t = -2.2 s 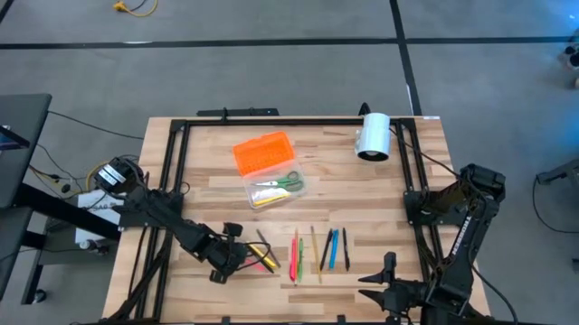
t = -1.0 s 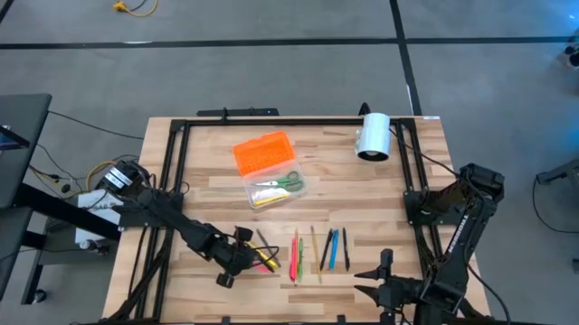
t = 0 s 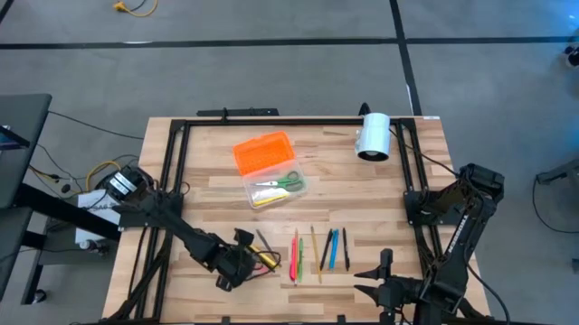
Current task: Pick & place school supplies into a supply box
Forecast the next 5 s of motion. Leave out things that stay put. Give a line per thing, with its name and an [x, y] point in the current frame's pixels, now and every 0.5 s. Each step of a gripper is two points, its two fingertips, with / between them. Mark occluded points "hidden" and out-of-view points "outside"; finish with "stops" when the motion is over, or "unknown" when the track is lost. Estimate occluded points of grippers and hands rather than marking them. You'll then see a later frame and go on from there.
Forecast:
pink pen: [249, 263] [248, 258] [261, 233] [271, 204] [275, 191] stops
robot's left gripper: [245, 261]/[245, 261] [250, 256]/[250, 256] [262, 230]/[262, 230] [277, 193]/[277, 193] [278, 182]/[278, 183] [277, 180]/[278, 185] [281, 222]/[281, 227] [264, 259]/[263, 263] [252, 245]/[252, 250] stops
robot's right gripper: [354, 285]/[354, 276] [354, 285]/[354, 276] [354, 284]/[354, 275] [353, 282]/[354, 273] [354, 282]/[354, 273] [354, 282]/[354, 273] [342, 264]/[344, 256] [344, 250]/[348, 244] stops

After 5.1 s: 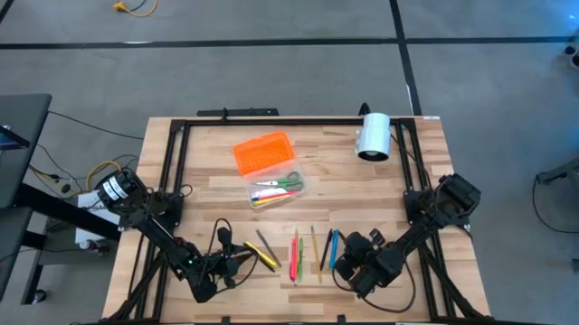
robot's right gripper: [345, 250]/[350, 245] [353, 253]/[355, 250] [355, 253]/[356, 252] [355, 254]/[357, 251] [355, 254]/[356, 253] [355, 254]/[356, 252] [355, 253]/[356, 252] [355, 253]/[356, 252] [357, 252]/[358, 251] stops

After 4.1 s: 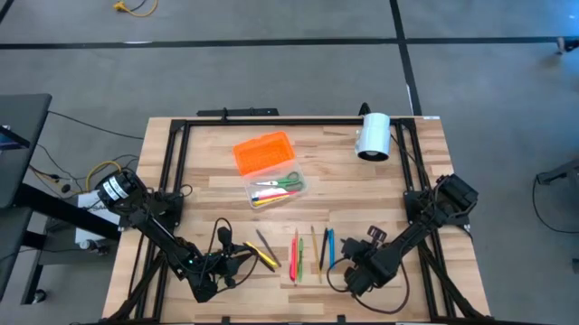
black pen: [358, 249] [357, 248] [356, 247] [339, 234] [311, 213] [284, 184] [277, 175] stops
robot's left gripper: [253, 248]/[254, 253] [253, 248]/[254, 253] [253, 248]/[254, 253] [253, 248]/[254, 253] [253, 247]/[254, 252] [253, 247]/[253, 252] [253, 247]/[253, 252] [253, 247]/[253, 252] [253, 247]/[253, 252] [253, 249]/[254, 253] [262, 262]/[260, 267]
robot's right gripper: [358, 251]/[358, 250] [358, 249]/[358, 249] [358, 249]/[359, 248] [343, 241]/[343, 240] [310, 213]/[311, 211] [281, 184]/[281, 183] [278, 175]/[278, 174] [275, 177]/[276, 176] [275, 179]/[276, 174] [285, 198]/[285, 189] [315, 247]/[314, 238]

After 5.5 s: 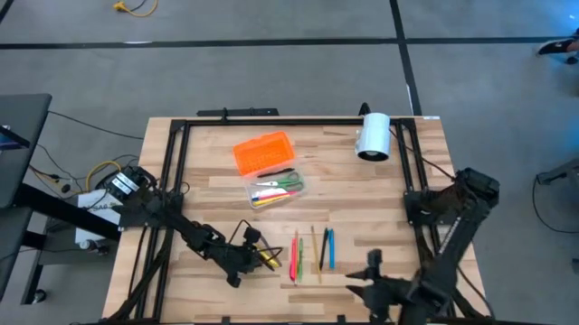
black pen: [259, 258] [257, 256] [255, 257] [253, 257] [252, 257] [252, 255] [253, 255] [253, 255] [256, 263] [263, 249] [270, 228]
robot's left gripper: [265, 259]/[263, 264] [259, 257]/[258, 261] [250, 254]/[248, 259] [253, 256]/[251, 261] [253, 256]/[251, 260] [252, 257]/[252, 259] [252, 258]/[251, 260] [252, 258]/[251, 260] [255, 263]/[254, 265] [261, 264]/[261, 266] [271, 231]/[271, 232]
robot's right gripper: [346, 285]/[346, 276] [360, 299]/[360, 289] [357, 296]/[357, 286] [357, 296]/[357, 286] [357, 296]/[357, 286] [352, 297]/[352, 289] stops

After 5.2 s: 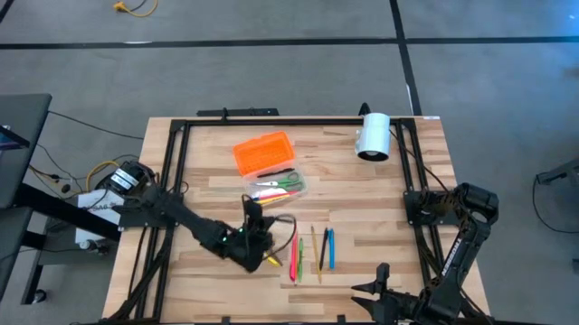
black pen: [272, 219] [275, 202] [277, 185] stops
robot's left gripper: [274, 217]/[274, 218] [276, 188]/[276, 189] [275, 183]/[275, 184] [274, 181]/[276, 186] [277, 198]/[278, 204] [263, 235]/[264, 240] [250, 239]/[252, 244] stops
robot's right gripper: [352, 297]/[352, 289] [352, 297]/[352, 289] [352, 297]/[352, 289] [352, 297]/[352, 289] [343, 287]/[343, 278] [327, 258]/[330, 251] [326, 252]/[331, 246] [331, 251]/[336, 246] stops

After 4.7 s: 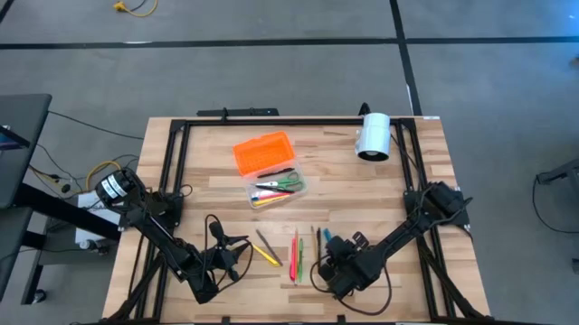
blue marker: [333, 247] [333, 247] [334, 246] [337, 246] [340, 246] stops
robot's right gripper: [330, 253]/[336, 247] [331, 248]/[336, 242] [330, 243]/[336, 238] [334, 243]/[336, 240] [342, 244]/[344, 242] [347, 249]/[349, 247] [347, 250]/[348, 248] [345, 249]/[346, 247] [343, 251]/[345, 249] [342, 250]/[343, 248] [337, 248]/[339, 245]

